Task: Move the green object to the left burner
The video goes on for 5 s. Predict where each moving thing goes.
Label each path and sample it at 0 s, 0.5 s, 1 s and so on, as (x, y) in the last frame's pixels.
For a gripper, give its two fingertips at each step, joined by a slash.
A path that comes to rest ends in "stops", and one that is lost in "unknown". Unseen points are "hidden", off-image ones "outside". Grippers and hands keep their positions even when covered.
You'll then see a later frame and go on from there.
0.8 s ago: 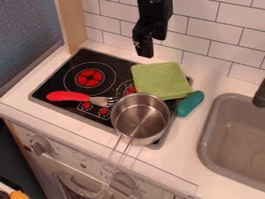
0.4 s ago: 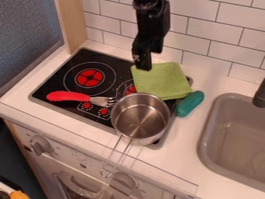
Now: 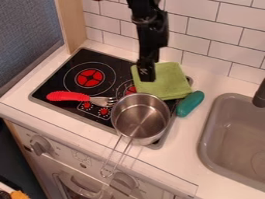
green toy cucumber: (190, 103) (190, 103) (190, 103) (190, 103) (190, 103) (190, 103) (191, 104) (193, 106) (193, 93) (164, 68) (123, 54)
black robot gripper: (147, 81)/(153, 61) (188, 84)/(189, 63) (216, 98)/(207, 75) (215, 113)/(200, 88) (207, 117)/(190, 93) (201, 119)/(182, 96) (197, 122)/(180, 102) (195, 120)/(184, 105) (195, 106)/(187, 92) (164, 79)/(160, 65) (123, 64)/(118, 52)

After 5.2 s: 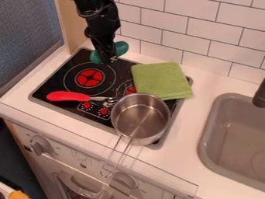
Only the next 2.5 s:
green toy cucumber: (109, 52) (102, 58) (94, 64) (92, 66) stops
black robot gripper: (110, 63)/(104, 51) (104, 68)/(98, 56) (98, 73)/(91, 61) (97, 75)/(86, 59) (97, 69)/(83, 54) (94, 53)/(79, 37)

